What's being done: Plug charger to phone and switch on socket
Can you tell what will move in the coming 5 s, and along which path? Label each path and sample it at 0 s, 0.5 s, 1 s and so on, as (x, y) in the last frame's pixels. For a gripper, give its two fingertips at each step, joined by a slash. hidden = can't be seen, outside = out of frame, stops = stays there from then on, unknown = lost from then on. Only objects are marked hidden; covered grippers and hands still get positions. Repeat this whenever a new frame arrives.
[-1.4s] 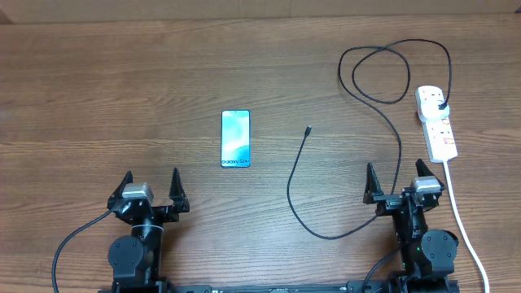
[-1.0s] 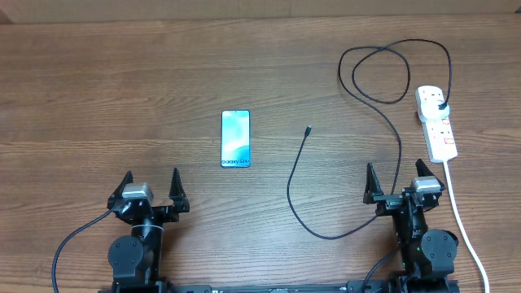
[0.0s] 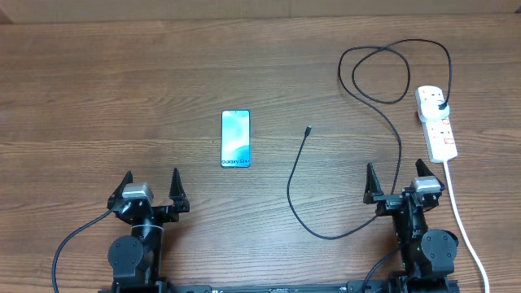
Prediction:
robot's left gripper: (132, 174)/(175, 170) (132, 174)/(175, 170) (151, 158)/(173, 166) (140, 130)/(183, 121) (194, 116)/(237, 116) (220, 138)/(256, 137) (219, 135)/(255, 134) (218, 137)/(253, 134) (217, 143)/(252, 139) (220, 144)/(250, 140) (222, 149)/(249, 145)

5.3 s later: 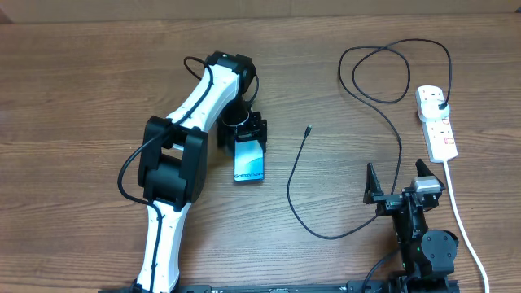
Galaxy S24+ phone: (249, 151) (263, 134) (267, 113) (263, 102) (262, 101) (262, 101) (262, 101) (262, 101) hidden hidden (266, 95)
robot's left gripper: (235, 155)/(262, 151) (265, 156)/(285, 139) (264, 119)/(268, 91) (260, 112)/(262, 83) (260, 112)/(262, 82) (260, 112)/(262, 82) (260, 112)/(262, 82) (260, 113)/(262, 82) (260, 113)/(262, 82) (260, 114)/(262, 80) (260, 109)/(261, 73)
robot's right gripper: (372, 165)/(417, 161) (372, 165)/(417, 161) (372, 165)/(417, 161) (349, 177)/(378, 161) (334, 147)/(360, 135) (253, 127)/(297, 117) (256, 114)/(284, 111) (263, 111)/(285, 109) (262, 110)/(276, 108) (268, 109)/(269, 109) (280, 95)/(280, 95)

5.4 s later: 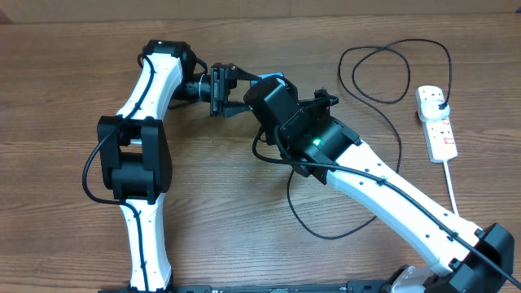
Galaxy S24+ phone: (267, 94) (264, 97) (264, 95) (262, 92) (260, 91) (257, 91) (254, 91) (244, 88) (234, 85) stops
robot's left gripper: (260, 102)/(261, 78) (260, 99)/(261, 81) (260, 96)/(261, 85) (262, 92)/(262, 91) (251, 88)/(251, 87) (251, 89)/(251, 88) (245, 87)/(245, 86) (229, 83)/(229, 82) stops
robot's right gripper: (273, 99)/(273, 99) (270, 106)/(270, 106) (268, 105)/(268, 105) (261, 84)/(271, 123) (402, 113)/(427, 152) (352, 148)/(384, 172) (321, 149)/(351, 163) (307, 128)/(327, 137) (307, 140)/(320, 145) (309, 137)/(314, 139) (310, 137)/(310, 137)

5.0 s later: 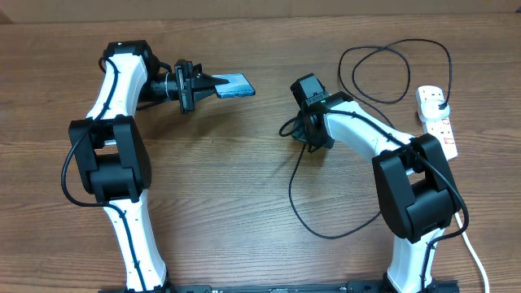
Galaxy S24+ phone: (234, 85) (230, 81) (215, 57) (201, 37) (195, 41) (195, 41) (203, 35) (218, 25) (235, 3) (237, 4) (245, 20)
black charger cable plug: hidden hidden hidden (300, 120) hidden hidden hidden (287, 108) (277, 83) (272, 101) (260, 98)
robot's left gripper: (227, 83)/(227, 82) (226, 76)/(226, 75) (210, 18)/(210, 18) (198, 37)/(198, 37) (193, 40)/(194, 40) (193, 40)/(194, 40) (193, 40)/(194, 40) (207, 29)/(208, 29) outside outside outside
robot's right gripper: (310, 137)/(310, 137) (319, 114)/(319, 114) (291, 124)/(291, 124) (305, 99)/(327, 106) (297, 121)/(311, 125) (296, 122)/(304, 124) (301, 125)/(304, 125) (295, 120)/(295, 120) (276, 91)/(276, 91) (278, 115)/(278, 115) (262, 106)/(262, 106)

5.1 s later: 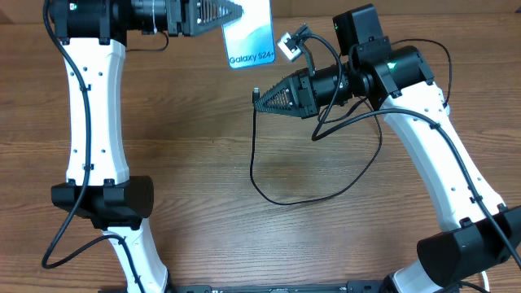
Galaxy S24+ phone: (247, 25) (245, 33) (246, 36) (249, 38) stops
robot's left gripper: (238, 8)/(238, 8) (238, 21)/(239, 22) (239, 24)/(239, 24) (245, 27)/(245, 27) stops

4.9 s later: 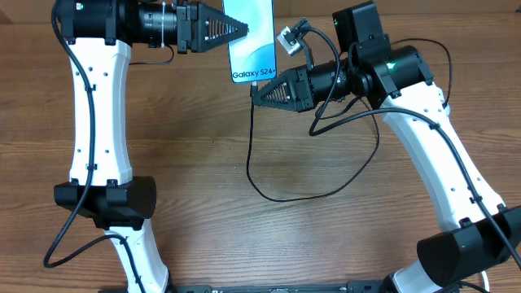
robot's left gripper: (245, 27)/(245, 27) (244, 31)/(244, 31) (244, 33)/(244, 33) (241, 34)/(241, 34) (238, 34)/(238, 34) (243, 37)/(244, 37) (243, 33)/(243, 33) (242, 32)/(242, 32) (240, 31)/(240, 31) (238, 31)/(238, 31) (241, 38)/(241, 38)

